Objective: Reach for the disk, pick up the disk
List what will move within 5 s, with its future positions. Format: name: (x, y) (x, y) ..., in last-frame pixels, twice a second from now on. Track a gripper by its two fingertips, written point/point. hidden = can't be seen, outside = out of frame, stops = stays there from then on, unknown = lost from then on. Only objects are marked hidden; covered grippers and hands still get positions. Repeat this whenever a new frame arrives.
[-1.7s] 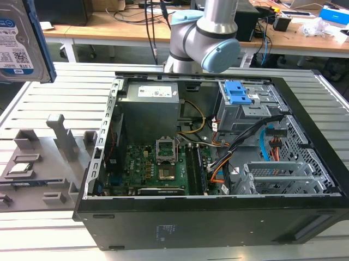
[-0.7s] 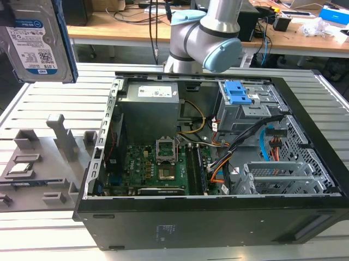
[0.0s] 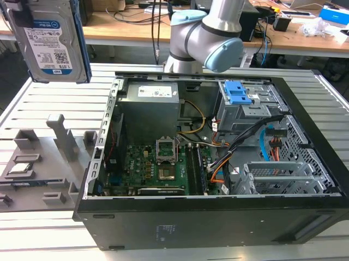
hard disk in blue caddy: (50, 42) (60, 42) (71, 42) (83, 42) (96, 42) (106, 42) (114, 42) (125, 42) (135, 42) (143, 43) (153, 43)
gripper: (32, 10)/(25, 16) (43, 11)/(37, 16) (55, 11)/(50, 16) (66, 11)/(61, 17) (78, 12)/(74, 17) (90, 12)/(86, 17) (98, 13)/(95, 18) (108, 13)/(106, 18) (121, 13)/(119, 19) (130, 14)/(129, 19) (140, 14)/(139, 19)

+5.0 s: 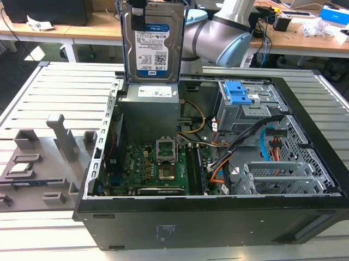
hard disk in blue caddy: (153, 43) (161, 43) (169, 44) (177, 44) (184, 44) (191, 44) (201, 45) (210, 45) (214, 45) (215, 46) (216, 48)
gripper: (140, 14)/(139, 19) (148, 15)/(148, 20) (157, 15)/(157, 20) (164, 15)/(164, 21) (171, 16)/(172, 21) (180, 16)/(181, 21) (188, 16)/(189, 22) (200, 17)/(202, 22) (203, 17)/(206, 22) (204, 18)/(207, 23) (205, 20)/(207, 25)

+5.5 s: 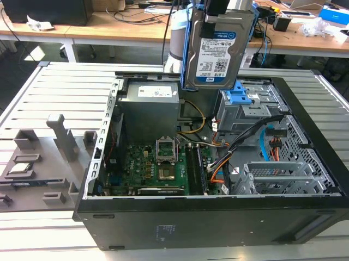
hard disk in blue caddy: (217, 50) (218, 53) (220, 56) (221, 59) (222, 61) (223, 64) (224, 67) (225, 70) (226, 73) (227, 76) (228, 78)
gripper: (206, 22)/(208, 27) (207, 24)/(209, 30) (207, 26)/(210, 33) (208, 28)/(211, 35) (209, 31)/(212, 38) (210, 33)/(213, 40) (211, 36)/(215, 43) (212, 38)/(216, 45) (213, 41)/(217, 48) (214, 43)/(218, 51) (215, 45)/(219, 54)

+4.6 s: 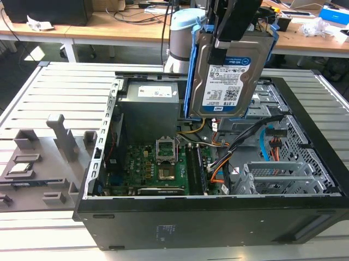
hard disk in blue caddy: (227, 76) (229, 79) (230, 82) (231, 84) (233, 87) (234, 90) (235, 93) (237, 96) (238, 99) (241, 106) (243, 112)
gripper: (214, 43)/(218, 52) (215, 46)/(219, 54) (216, 49)/(220, 57) (217, 51)/(221, 61) (218, 54)/(222, 63) (219, 56)/(223, 66) (220, 58)/(224, 68) (221, 60)/(226, 71) (222, 64)/(227, 75) (224, 69)/(230, 81) (226, 75)/(232, 88)

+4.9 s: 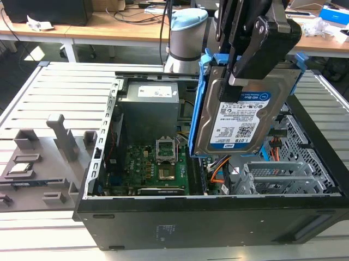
hard disk in blue caddy: (243, 111) (245, 114) (248, 115) (253, 114) (270, 115) (283, 115) (296, 116) (308, 116) (317, 116) (323, 118) (326, 122)
gripper: (226, 73)/(231, 86) (228, 79)/(234, 93) (227, 74)/(232, 89) (238, 77)/(244, 91) (256, 78)/(263, 92) (271, 78)/(279, 92) (285, 79)/(295, 92) (298, 79)/(309, 93) (309, 79)/(320, 93) (315, 80)/(327, 94) (319, 86)/(332, 101)

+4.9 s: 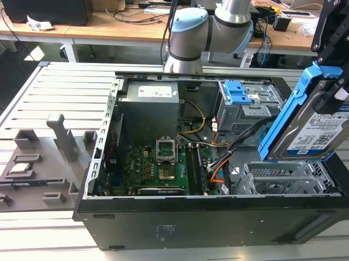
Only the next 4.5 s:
hard disk in blue caddy: (326, 121) (326, 125) (326, 128) (325, 130) (324, 132) (323, 134) (322, 135) (319, 137) (316, 139) (314, 142)
gripper: (319, 84)/(331, 99) (319, 88)/(332, 103) (319, 91)/(331, 106) (318, 93)/(330, 108) (316, 97)/(328, 112) (315, 99)/(327, 114) (313, 101)/(324, 116) (310, 103)/(321, 118) (307, 107)/(317, 122) (305, 109)/(315, 124)

